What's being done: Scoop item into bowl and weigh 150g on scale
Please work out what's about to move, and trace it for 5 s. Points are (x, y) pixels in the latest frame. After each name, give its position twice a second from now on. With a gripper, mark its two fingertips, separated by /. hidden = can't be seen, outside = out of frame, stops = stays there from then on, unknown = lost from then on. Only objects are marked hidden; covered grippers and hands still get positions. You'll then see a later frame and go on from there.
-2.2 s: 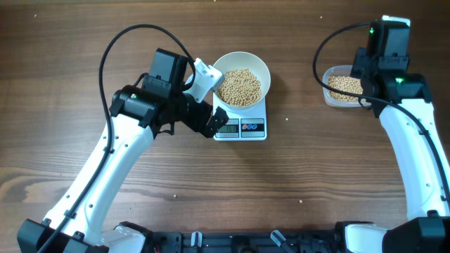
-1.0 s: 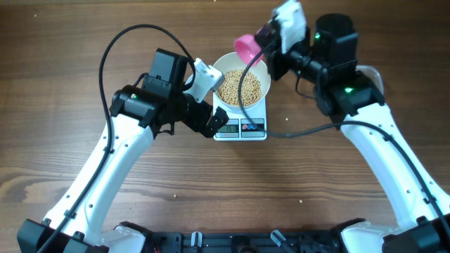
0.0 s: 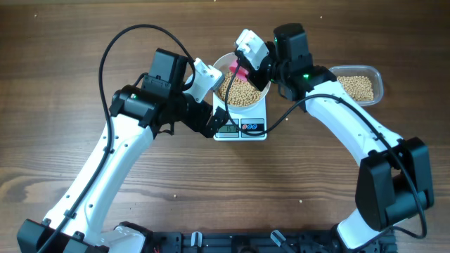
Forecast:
pink measuring scoop: (247, 70) (247, 72) (249, 72) (254, 63) (257, 54) (257, 57) (257, 60) (258, 62) (257, 63) (256, 67) (267, 68)
robot's right gripper: (240, 61)/(240, 60) (239, 63)/(239, 63) (241, 64)/(242, 64) (251, 53)/(251, 53) (260, 37)/(260, 37) (265, 46)/(265, 46) (254, 48)/(254, 48) (252, 54)/(252, 54) (251, 54)/(251, 54) (254, 54)/(254, 54) (255, 52)/(255, 52)

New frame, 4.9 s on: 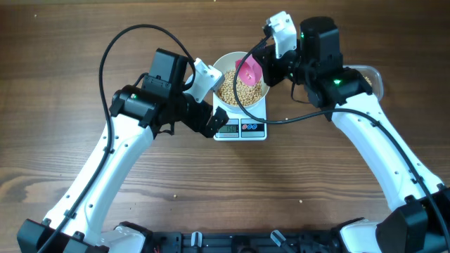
pink measuring scoop: (258, 67) (302, 69) (346, 70) (379, 76) (366, 63) (286, 40) (272, 33) (278, 30) (299, 41) (331, 61) (352, 79)
robot's right gripper: (255, 53)/(255, 53) (273, 42)/(274, 42) (356, 42)/(357, 42) (392, 56)/(392, 56) (380, 48)/(380, 48) (284, 21)/(284, 21) (276, 22)/(276, 22) (287, 17)/(287, 17) (368, 90)/(369, 90) (396, 88)/(396, 88) (365, 79)/(365, 80)

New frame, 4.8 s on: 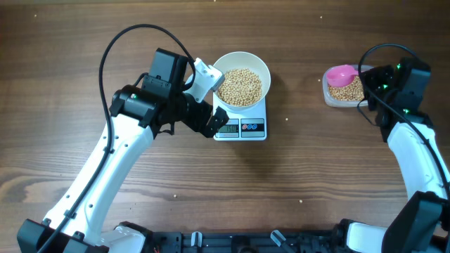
pink measuring scoop: (353, 74) (353, 83) (354, 89) (356, 91) stops
robot's left gripper: (200, 99)/(227, 120) (200, 99)/(227, 120) (200, 99)/(227, 120) (200, 99)/(227, 120) (200, 99)/(227, 120) (200, 99)/(227, 120) (200, 99)/(227, 120) (200, 99)/(227, 120) (200, 94)/(228, 115) (121, 96)/(157, 92) (94, 139)/(124, 127)
robot's right gripper: (368, 73)/(368, 74) (361, 79)/(364, 93) (362, 92)/(380, 118) (296, 101)/(327, 103) (301, 123)/(339, 101) (310, 134)/(351, 122) (309, 135)/(347, 125) (298, 139)/(335, 126) stops

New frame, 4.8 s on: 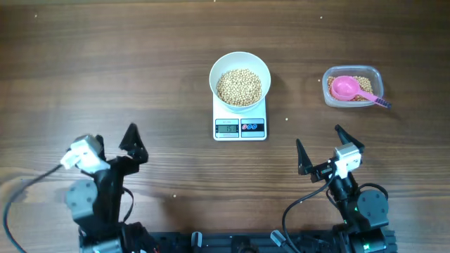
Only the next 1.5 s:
robot's left gripper: (101, 135)/(133, 124) (94, 140)/(124, 128) (100, 142)/(129, 130) (100, 142)/(129, 130)

